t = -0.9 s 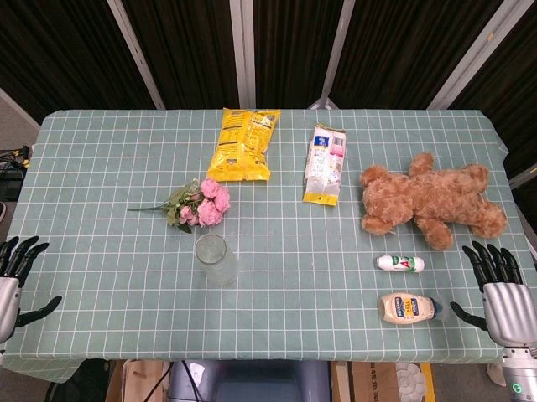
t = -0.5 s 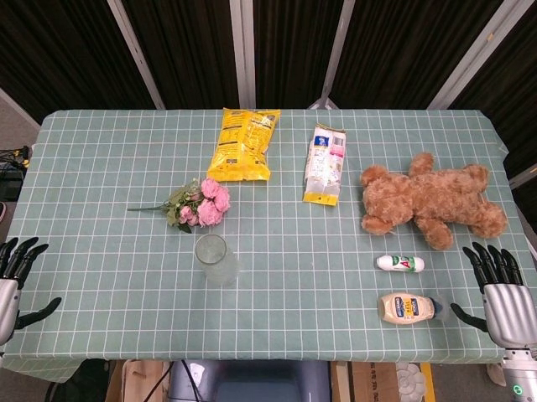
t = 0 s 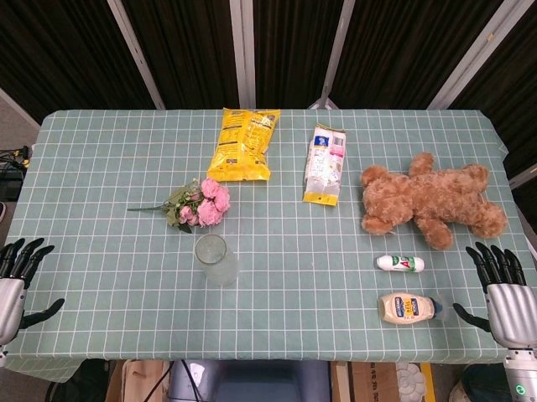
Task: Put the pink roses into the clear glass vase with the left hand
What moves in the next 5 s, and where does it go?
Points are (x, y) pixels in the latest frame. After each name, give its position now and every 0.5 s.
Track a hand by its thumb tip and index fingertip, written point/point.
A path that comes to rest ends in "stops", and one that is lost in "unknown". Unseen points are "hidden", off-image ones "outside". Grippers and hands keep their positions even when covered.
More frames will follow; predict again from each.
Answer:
pink rose bouquet: (193, 205) (193, 205) (193, 205) (193, 205) (193, 205) (194, 204) (193, 206) (190, 205) (180, 189) (151, 168) (144, 167)
left robot hand: (63, 301)/(54, 247) (76, 280)/(68, 225) (102, 256)/(99, 201) (145, 237)/(150, 184) (173, 234)/(180, 184) (192, 231)/(199, 183) (195, 226)/(201, 185) (193, 220)/(198, 187) (177, 206)/(177, 176) (149, 199)/(145, 165) (152, 202)/(142, 168)
right robot hand: (454, 305)/(467, 248) (452, 305)/(464, 248) (450, 305)/(461, 248) (452, 303)/(463, 247) (449, 302)/(459, 247) stops

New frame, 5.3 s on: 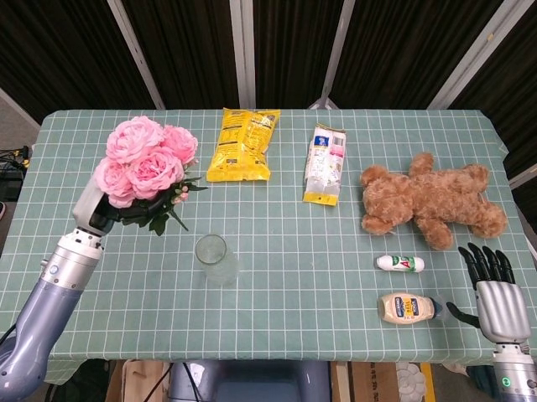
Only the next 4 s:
pink rose bouquet: (150, 173) (178, 188) (199, 206) (212, 218) (225, 227) (225, 235) (223, 240) stops
left robot hand: (165, 206)/(151, 175) (194, 219)/(178, 187) (208, 235)/(195, 200) (219, 242)/(208, 208) (224, 259)/(220, 203) (208, 265)/(212, 202) (157, 249)/(166, 195) (90, 276)/(89, 225) (67, 288)/(58, 240)

